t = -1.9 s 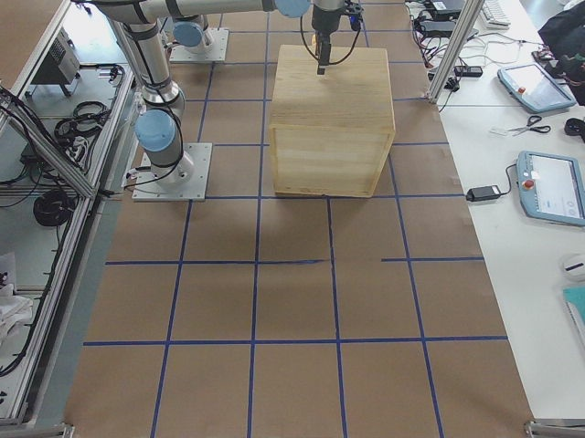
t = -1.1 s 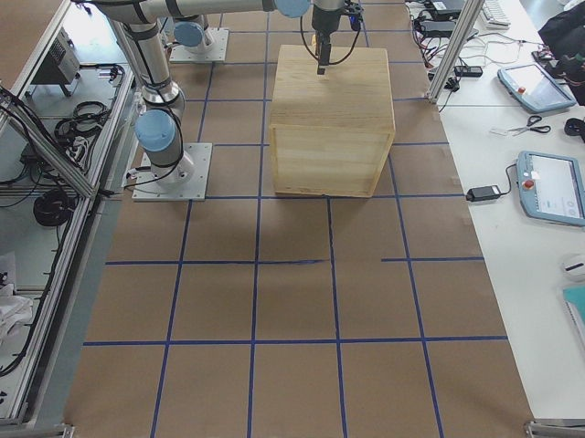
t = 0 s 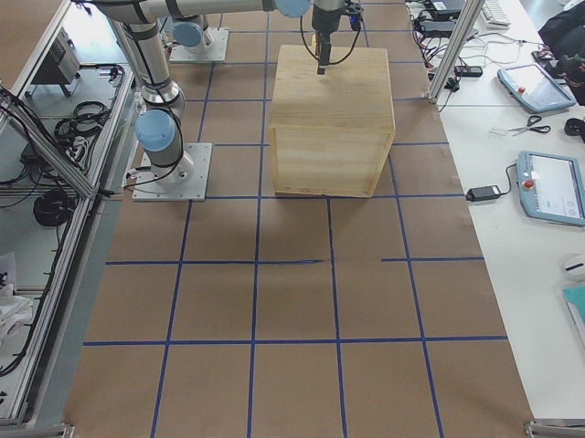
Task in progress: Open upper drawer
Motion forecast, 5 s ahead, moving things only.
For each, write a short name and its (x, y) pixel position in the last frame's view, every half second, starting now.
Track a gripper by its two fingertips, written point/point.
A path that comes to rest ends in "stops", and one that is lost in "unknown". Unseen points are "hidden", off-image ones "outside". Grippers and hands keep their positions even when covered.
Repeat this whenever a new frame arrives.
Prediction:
robot's left gripper: outside outside outside/(332, 8) (333, 13)/(336, 23) (334, 27)/(337, 35) (333, 39)/(336, 47) (331, 48)/(333, 57) (330, 53)/(332, 61) (329, 56)/(331, 64) stops

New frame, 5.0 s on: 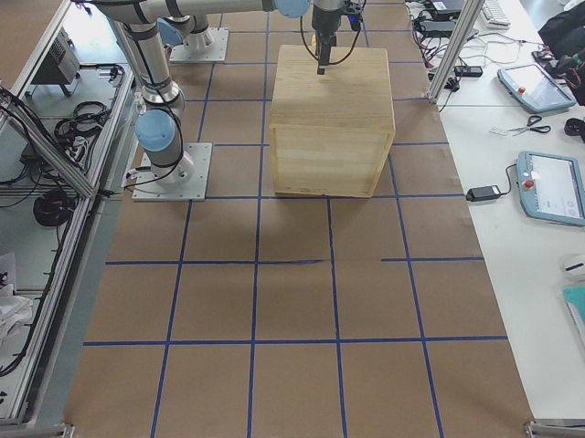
upper wooden drawer: hidden hidden hidden (332, 89) (332, 86) (333, 82) (333, 77) (333, 73) (333, 69) stops
robot's left gripper: (331, 56)/(333, 66) (332, 54)/(334, 64) (333, 53)/(335, 63) (334, 50)/(336, 61) (337, 45)/(340, 55) (338, 42)/(341, 52) (338, 39)/(342, 49) (340, 35)/(344, 45) (340, 30)/(344, 42) (341, 27)/(345, 39) (340, 24)/(344, 36)

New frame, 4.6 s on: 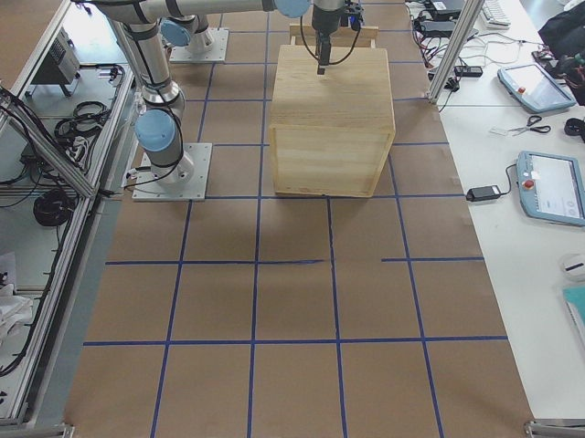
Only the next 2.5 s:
robot's left gripper: (341, 27)/(345, 38) (339, 22)/(342, 33) (334, 3)/(338, 14) outside outside outside

